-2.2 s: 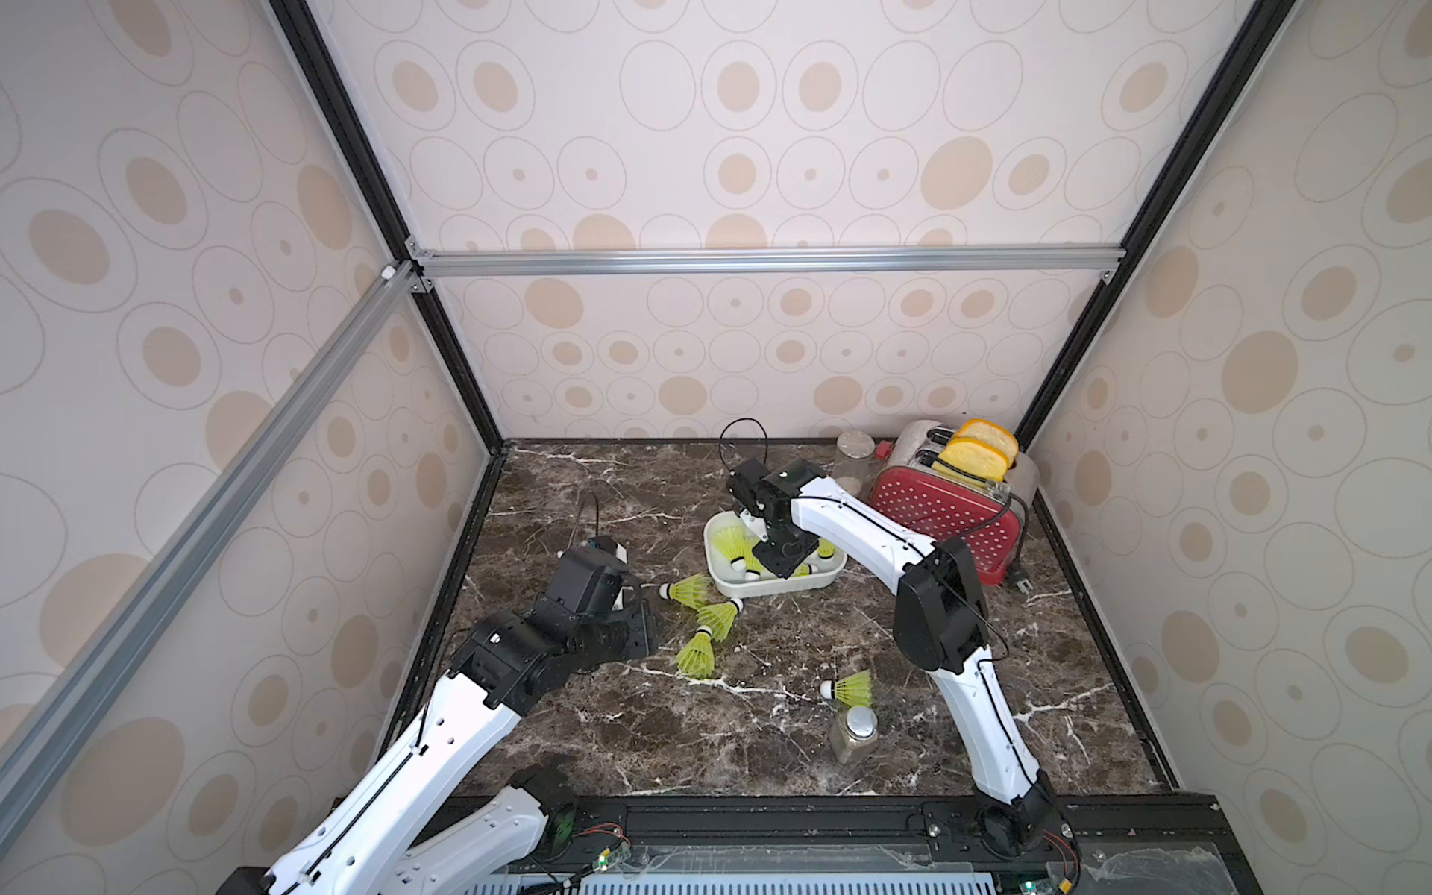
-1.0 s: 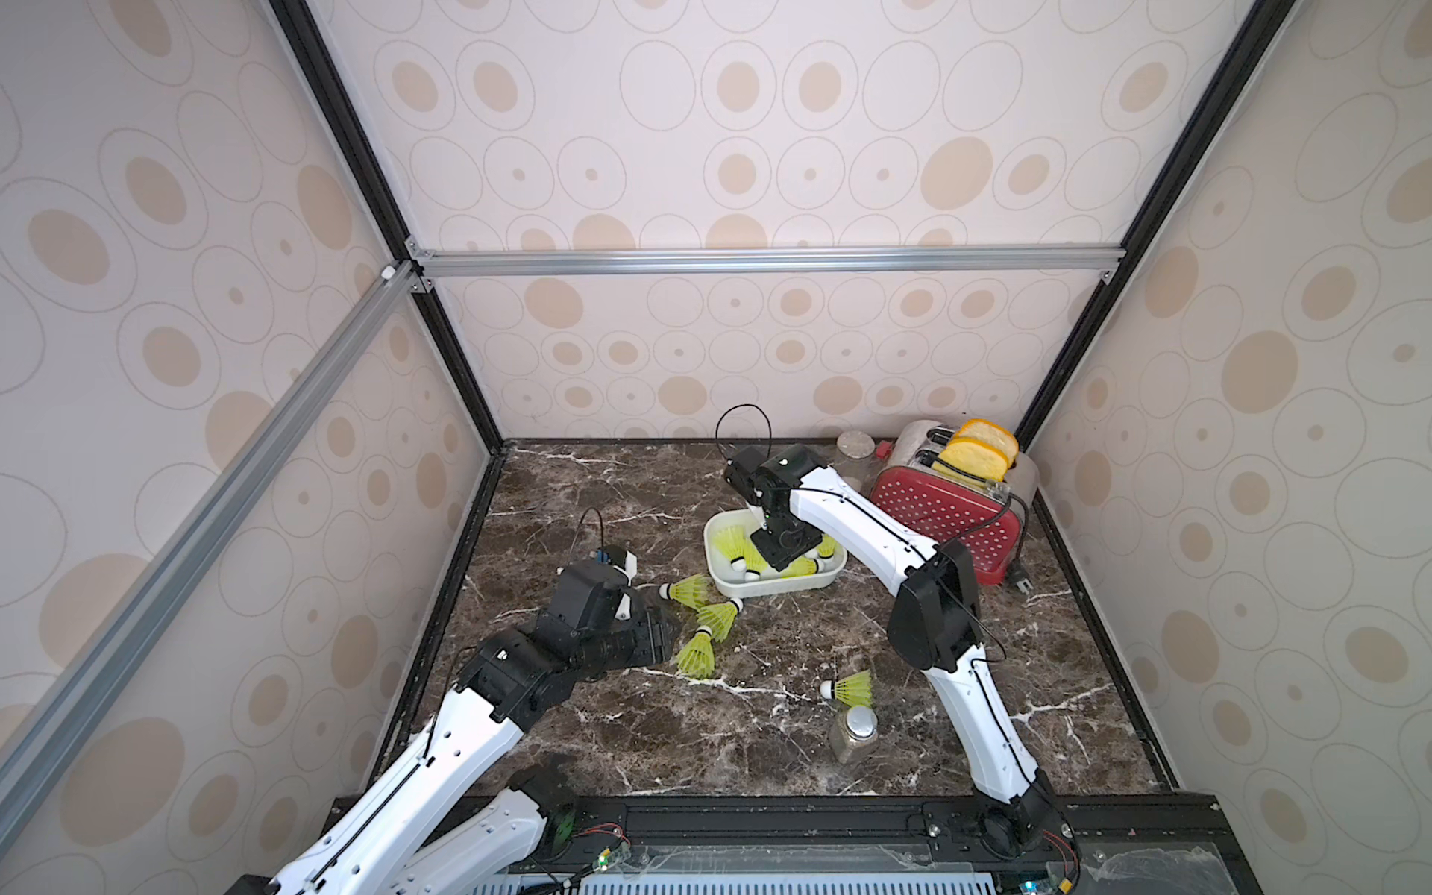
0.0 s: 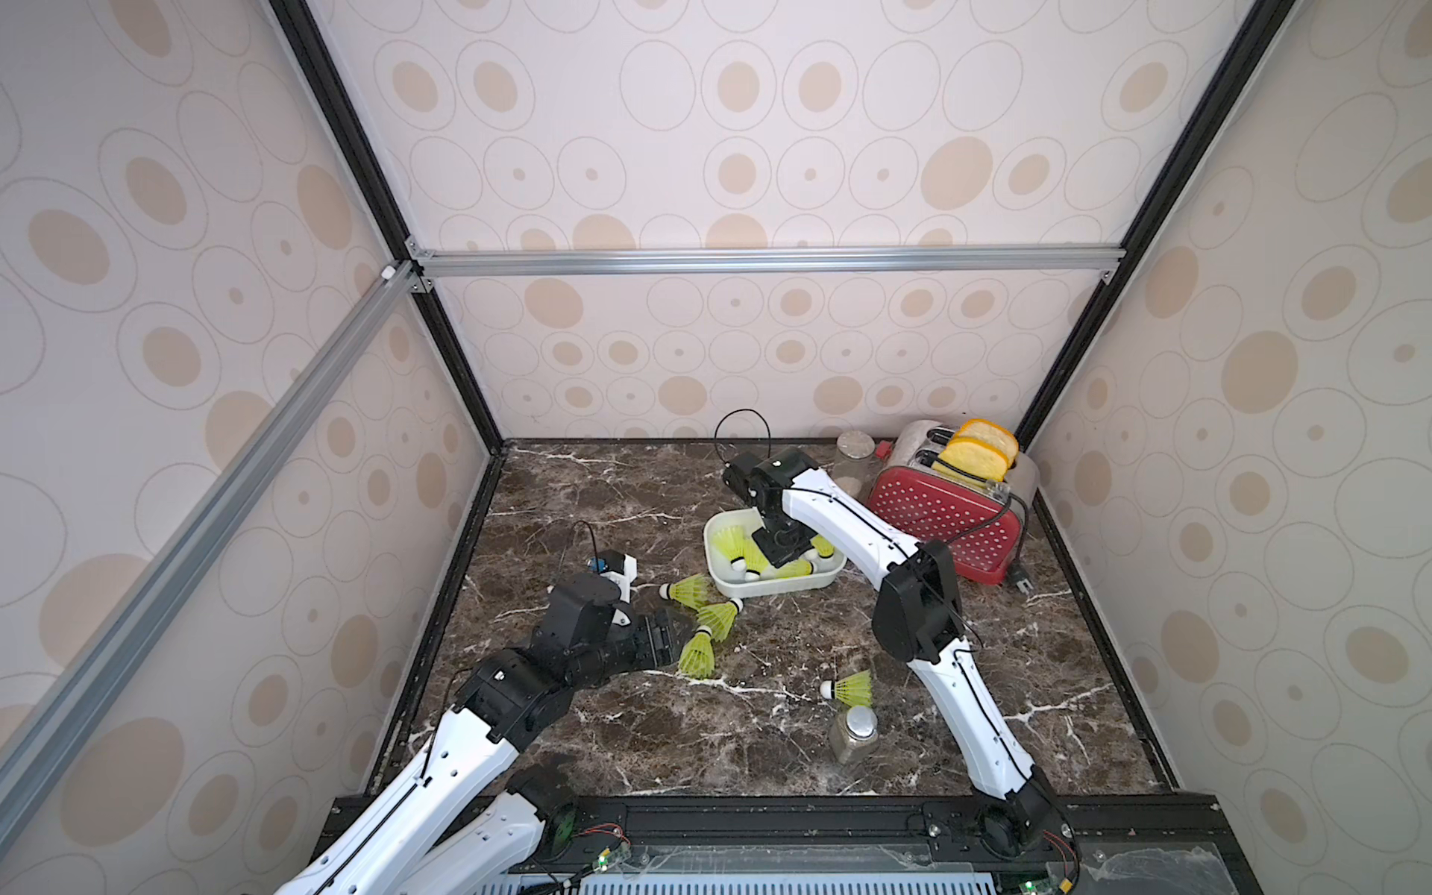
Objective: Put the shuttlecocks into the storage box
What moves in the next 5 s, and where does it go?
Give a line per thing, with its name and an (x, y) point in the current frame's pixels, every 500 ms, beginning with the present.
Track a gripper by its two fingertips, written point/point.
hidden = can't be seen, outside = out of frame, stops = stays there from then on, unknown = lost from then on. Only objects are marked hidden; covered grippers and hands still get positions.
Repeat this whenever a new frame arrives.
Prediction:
yellow shuttlecock: (759, 550) (774, 537) (789, 528) (803, 518) (812, 516) (812, 526) stops
robot's left gripper: (649, 630)/(690, 623) (652, 629)/(693, 623) (666, 616)/(707, 609) (674, 604)/(715, 597) (676, 598)/(716, 591) (676, 597)/(716, 590) (674, 596)/(715, 589) (640, 620)/(683, 612) (615, 669)/(659, 663) (650, 668)/(690, 668) (755, 637)/(783, 668)
robot's right gripper: (795, 556)/(796, 555) (800, 536)/(802, 536) (829, 491)/(831, 491) (831, 492)/(832, 492) (830, 511)/(832, 511) (833, 518)/(844, 520) (831, 499)/(849, 500) (787, 575)/(807, 563) (822, 661)/(836, 640) (833, 646)/(851, 624) (895, 621)/(919, 614)

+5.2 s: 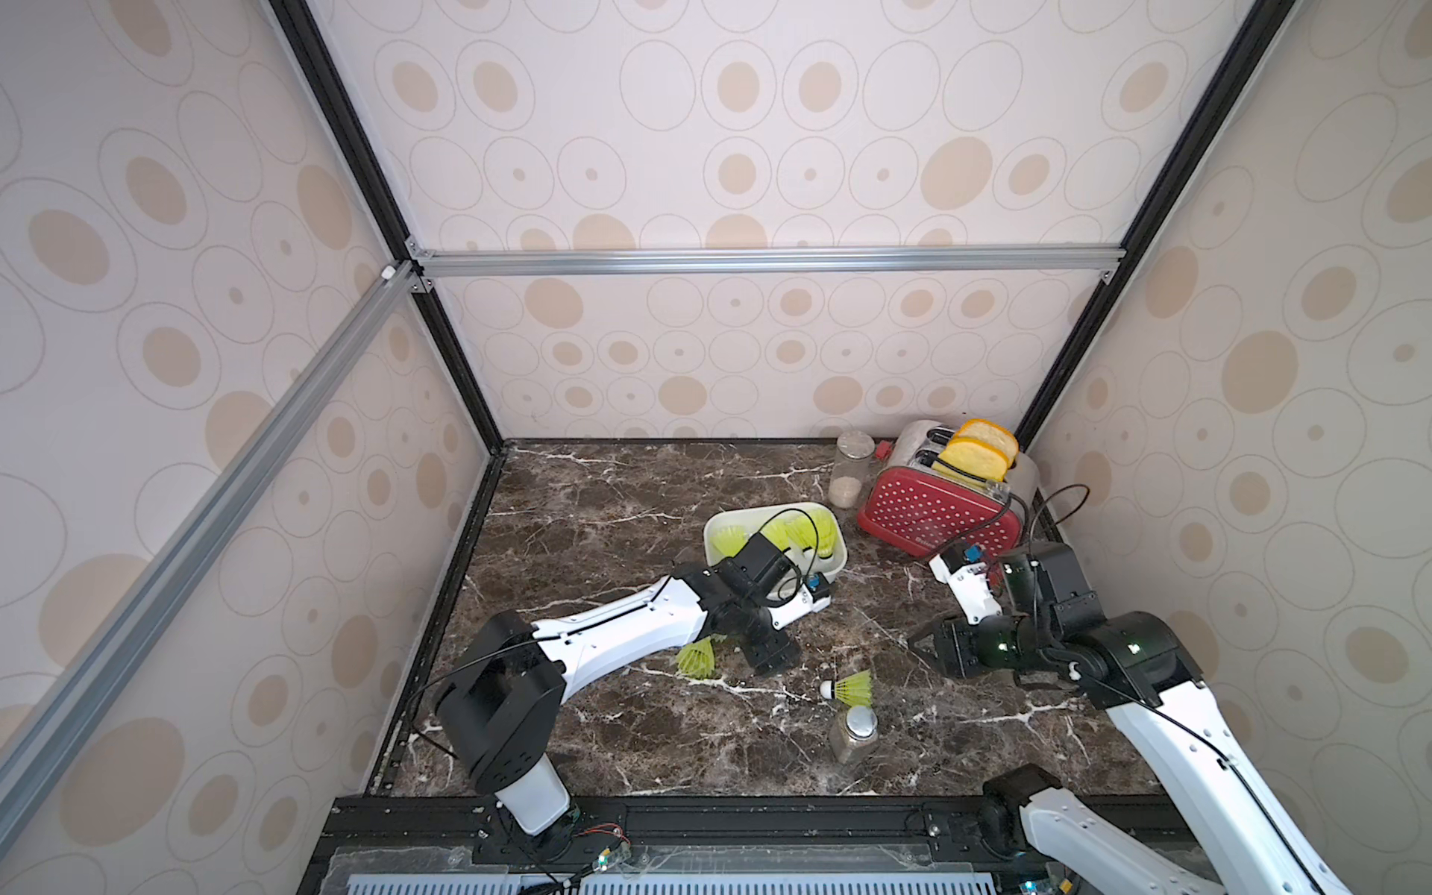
yellow shuttlecock: (850, 689) (850, 689) (850, 689) (850, 689) (850, 689) (852, 687) (813, 606) (763, 506) (763, 532) (763, 542) (762, 552)
robot's left gripper: (777, 627)/(797, 666) (809, 645)/(815, 688) (828, 660)/(832, 701) (831, 670)/(833, 707) (834, 674)/(837, 706) (836, 681)/(838, 697) (839, 634)/(847, 648) (756, 529)/(770, 530) (740, 556)/(754, 554) stops
robot's right gripper: (910, 643)/(935, 637) (916, 655)/(942, 650) (926, 644)/(955, 648) (925, 662)/(945, 687) (926, 649)/(941, 676) (927, 648)/(941, 674) (946, 595)/(964, 615) (925, 573)/(945, 588) stops

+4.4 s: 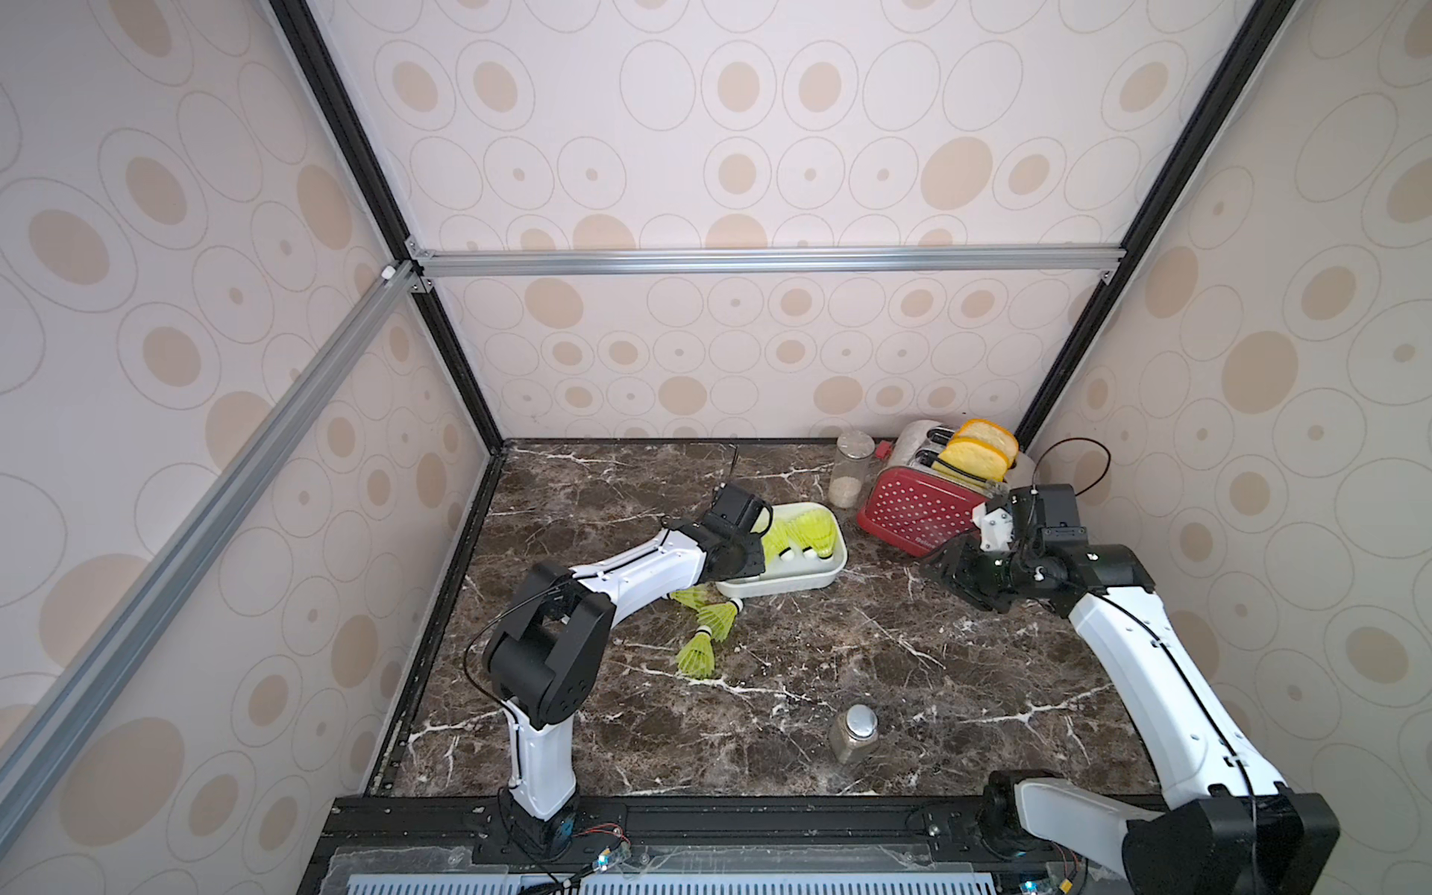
yellow shuttlecock: (763, 539) (763, 550) (761, 555) (755, 565) (753, 568) (752, 568) stops
robot's left gripper: (737, 560)/(751, 558) (740, 566)/(753, 564) (733, 568)/(759, 564) (721, 555)/(759, 551) (717, 532)/(744, 528) (702, 561)/(723, 556) (713, 567)/(733, 563) (712, 567)/(732, 565) (705, 561)/(718, 561) (699, 556)/(712, 557) (692, 553)/(706, 555)
robot's right gripper: (921, 568)/(942, 582) (921, 566)/(942, 581) (921, 566)/(941, 580) (894, 570)/(918, 578) (813, 561)/(830, 558) (776, 555)/(792, 551) (766, 562)/(779, 558) (763, 551)/(769, 549) (758, 549)/(766, 546) (764, 553)/(774, 549) (766, 559)/(779, 554)

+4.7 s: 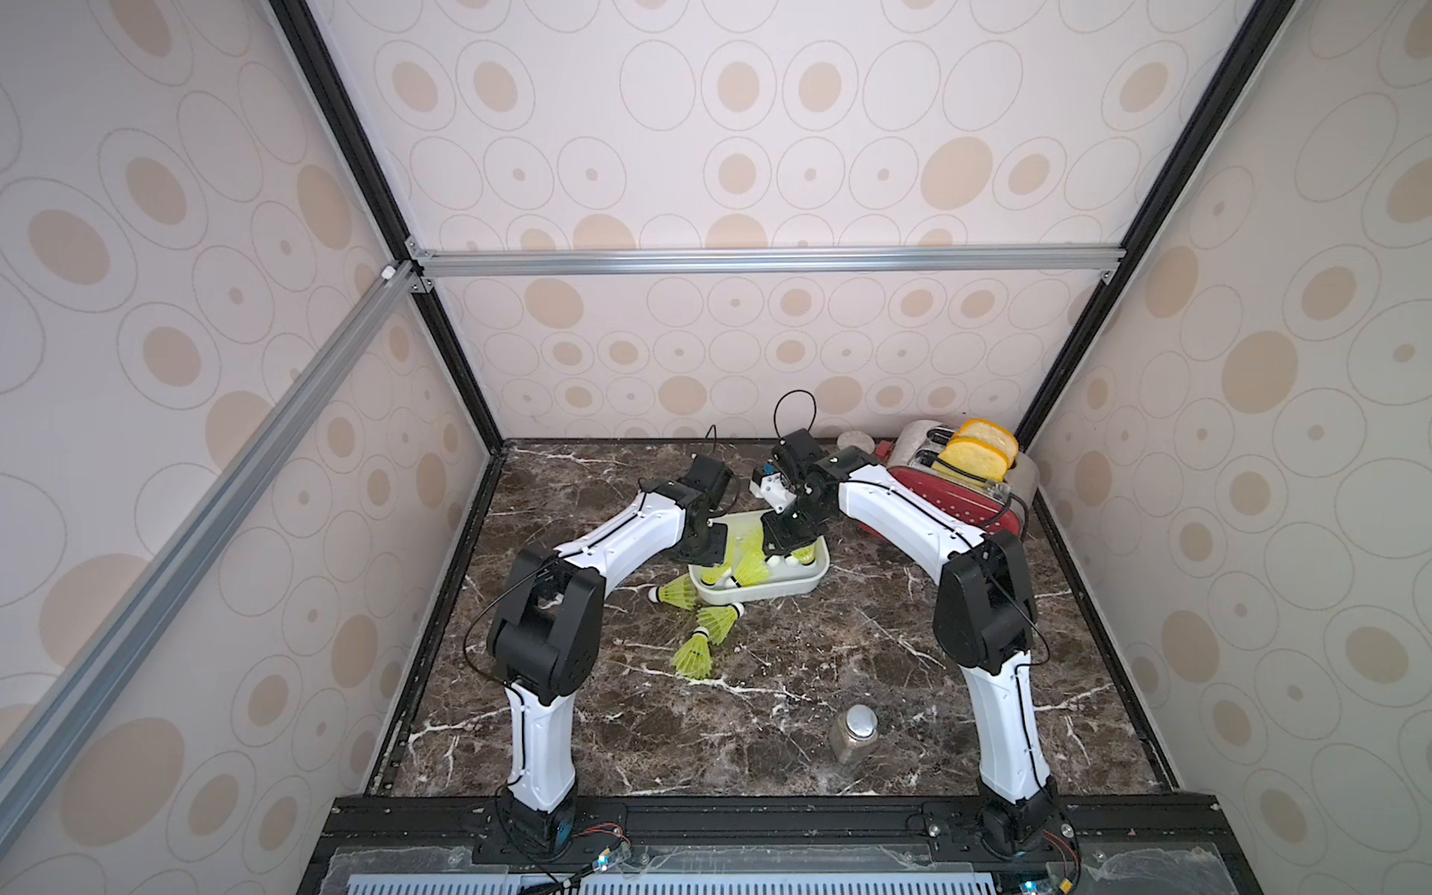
robot's left gripper: (695, 555)/(708, 556) (686, 543)/(708, 545) (714, 525)/(735, 526) (752, 554)/(773, 560) (750, 553)/(765, 558) (747, 550)/(753, 552) (739, 546)/(740, 546) (721, 526)/(722, 526) (736, 524)/(754, 529) (751, 540)/(768, 556) (749, 540)/(765, 559)
robot's right gripper: (764, 552)/(775, 548) (768, 556)/(782, 551) (798, 556)/(813, 552) (817, 552)/(832, 550) (848, 542)/(865, 541) (846, 546)/(862, 545) (834, 549)/(850, 546) (802, 545)/(817, 541) (800, 532)/(816, 528) (819, 524)/(836, 520) (817, 529)/(834, 526)

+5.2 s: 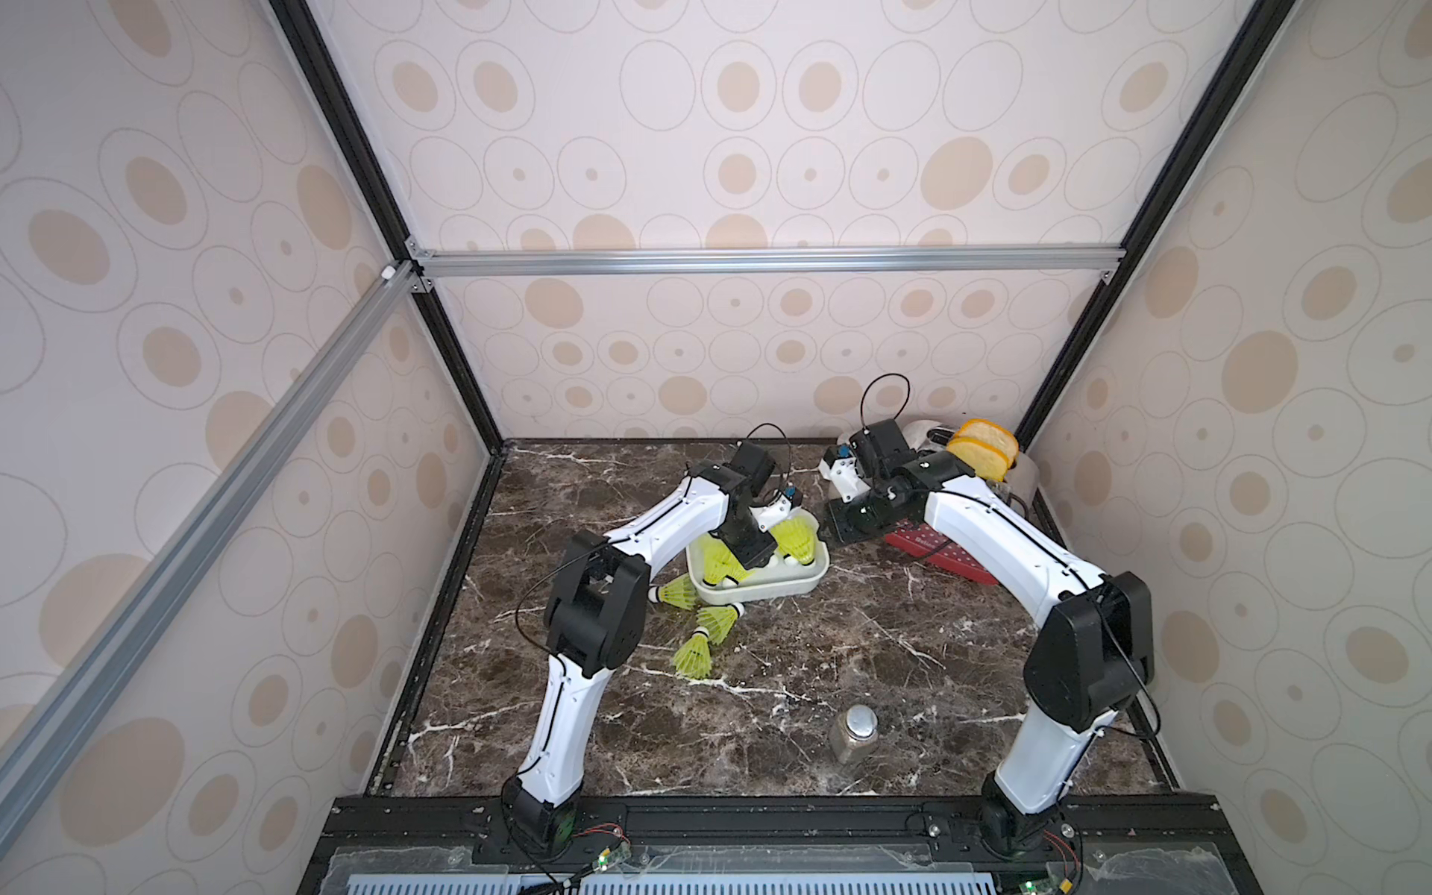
yellow shuttlecock: (694, 653) (694, 653) (694, 653) (694, 653) (694, 653) (694, 653) (694, 653) hidden hidden (694, 649) (730, 598)
robot's left gripper: (752, 546)/(766, 563) (747, 554)/(751, 559) (728, 548)/(732, 552) (721, 543)/(725, 546) (714, 510)/(736, 524) (705, 506)/(730, 516) (641, 563)/(672, 561) (571, 663)/(604, 655) (557, 701)/(590, 692) (558, 701)/(591, 693) (581, 666)/(612, 662)
robot's right gripper: (819, 536)/(835, 533) (817, 538)/(834, 534) (816, 538)/(833, 534) (815, 538)/(831, 534) (815, 540)/(832, 537) (818, 541)/(834, 537) (765, 608)/(780, 592) (709, 675)/(719, 650) (691, 657)/(700, 636) (702, 638)/(703, 636) (745, 594)/(747, 593)

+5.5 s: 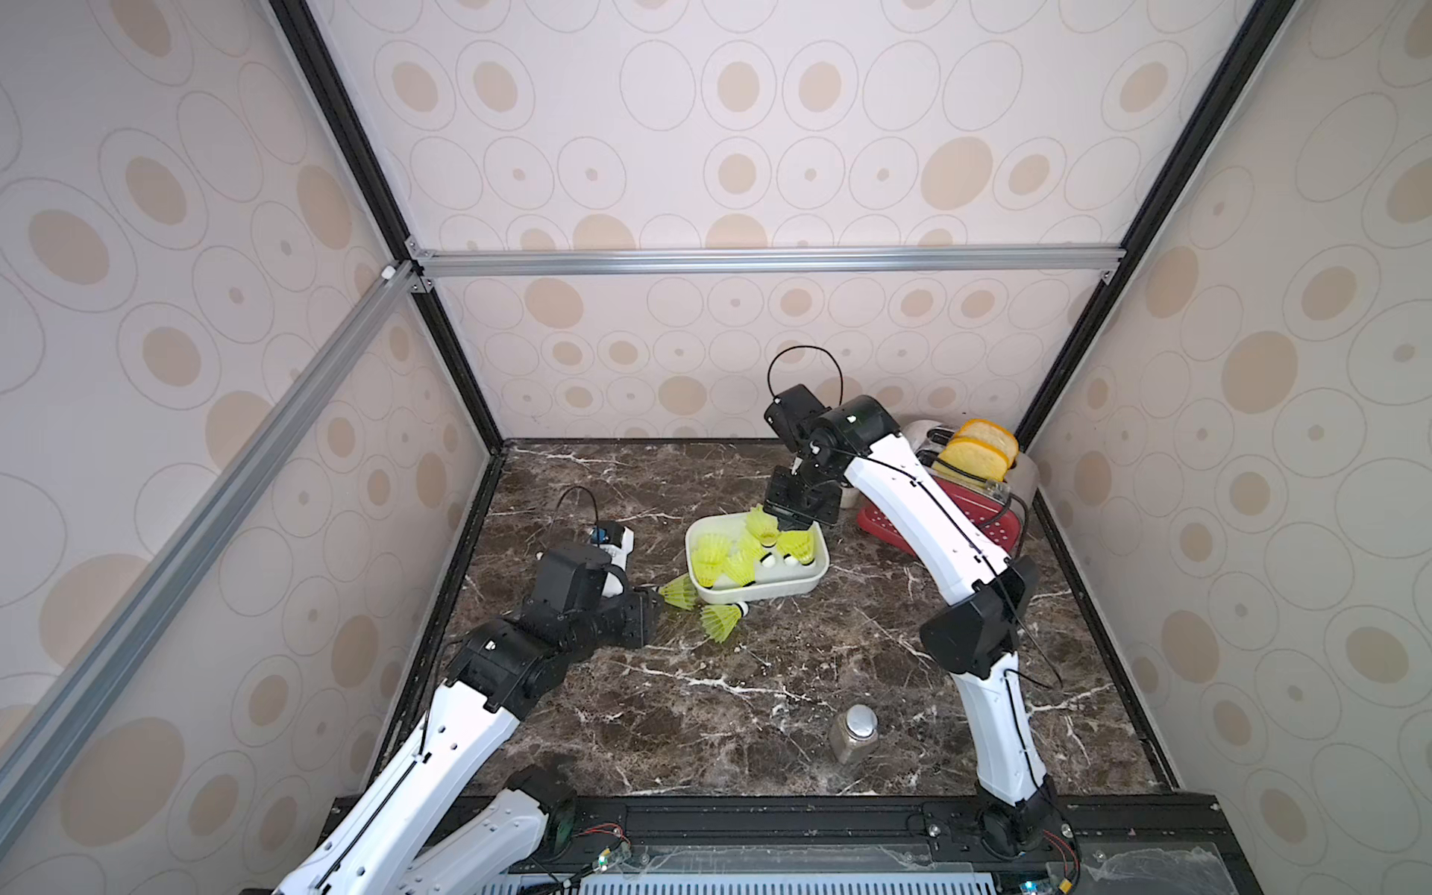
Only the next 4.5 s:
robot's left gripper: (632, 598)/(660, 600) (643, 575)/(670, 578) (618, 572)/(646, 576) (609, 576)/(637, 581) (613, 573)/(642, 577) (618, 574)/(647, 579) (619, 574)/(649, 578) (618, 597)/(649, 600) (632, 603)/(659, 606) (685, 618)/(705, 603)
robot's right gripper: (782, 528)/(784, 528) (793, 554)/(795, 555) (790, 562)/(791, 563) (784, 564)/(785, 565) (771, 553)/(781, 559) (773, 546)/(784, 553) (783, 485)/(806, 492) (824, 564)/(841, 555) (821, 585)/(837, 573) (805, 611)/(821, 598)

